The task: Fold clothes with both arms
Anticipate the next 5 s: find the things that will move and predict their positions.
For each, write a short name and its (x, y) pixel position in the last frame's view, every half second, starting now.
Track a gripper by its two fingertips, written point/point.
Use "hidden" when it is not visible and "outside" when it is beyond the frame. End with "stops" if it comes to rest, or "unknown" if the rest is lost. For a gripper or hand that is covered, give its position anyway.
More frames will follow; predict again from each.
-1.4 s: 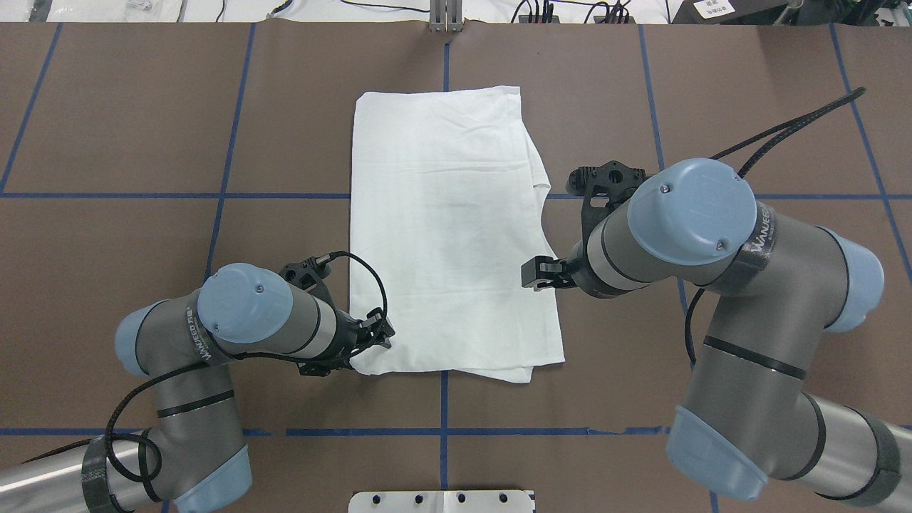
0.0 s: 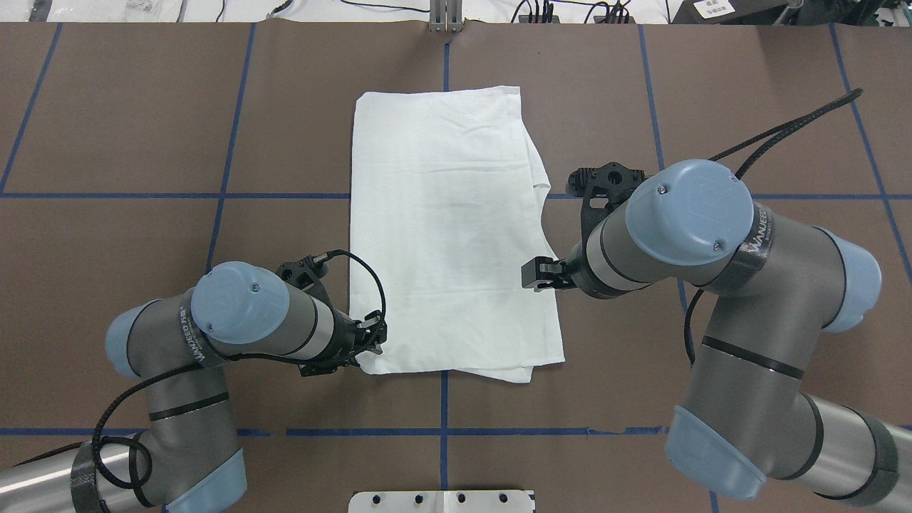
robot's right gripper: (538, 285)/(600, 285) (536, 287)/(598, 288) (517, 317)/(578, 330) (498, 342)/(553, 369) (491, 346)/(541, 373) (494, 359)/(543, 385) (496, 358)/(545, 384) (497, 357)/(546, 383) (498, 358)/(544, 382) stops

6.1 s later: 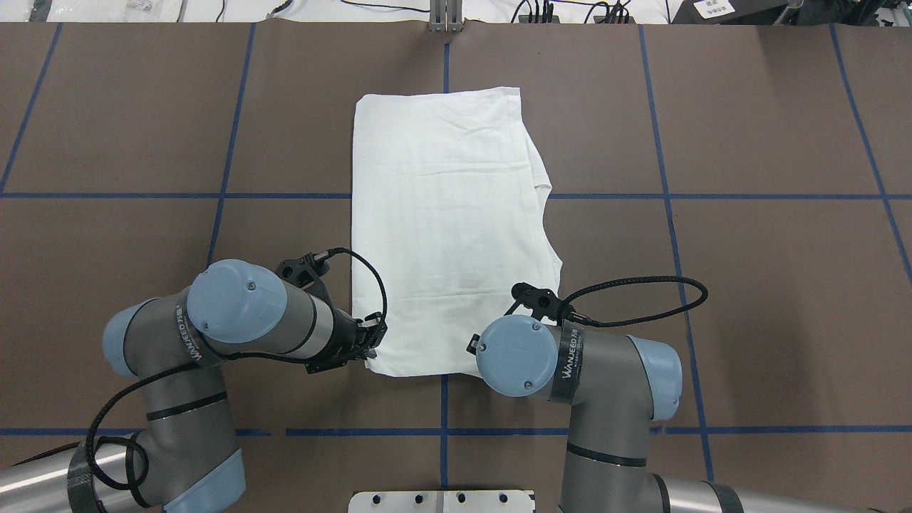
white folded shirt: (452, 238) (455, 240) (455, 242) (455, 272) (461, 331) (464, 333) (462, 293) (460, 281) (459, 276) stops
robot's left gripper: (371, 353)/(372, 352) (372, 353)/(373, 353) (371, 352)/(372, 352) (365, 373)/(366, 373) (380, 456)/(381, 456) (376, 447)/(378, 446) (360, 348)/(361, 347) (369, 274)/(370, 273) (368, 235)/(369, 234) (374, 230)/(374, 229) (376, 223)/(376, 222)
robot's right gripper: (501, 361)/(528, 375) (511, 366)/(515, 368) (507, 363)/(511, 365) (500, 386)/(504, 388) (516, 455)/(522, 458) (522, 444)/(527, 447) (520, 349)/(525, 352) (514, 265)/(518, 268) (506, 239)/(510, 241) (501, 231)/(505, 233) (497, 219)/(502, 222)

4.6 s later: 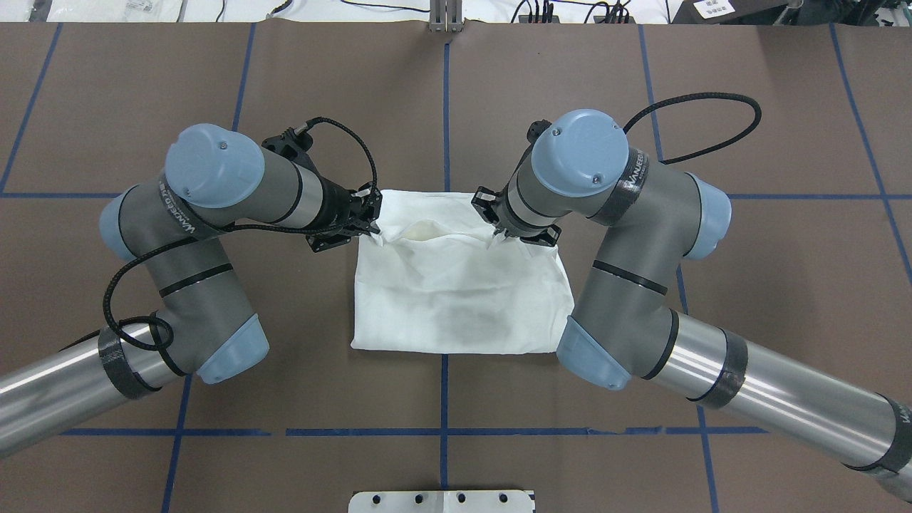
robot's left gripper: (374, 230)/(375, 229) (376, 220)/(376, 219) (375, 210)/(377, 209) (361, 216)/(382, 199) (328, 198)/(369, 164) (245, 144)/(293, 122) (97, 87)/(150, 82) outside outside outside outside
robot's right gripper: (500, 230)/(504, 232) (497, 217)/(502, 219) (495, 206)/(499, 208) (487, 190)/(519, 208) (492, 164)/(542, 190) (587, 116)/(641, 129) (749, 88)/(806, 90) (908, 117)/outside outside outside outside

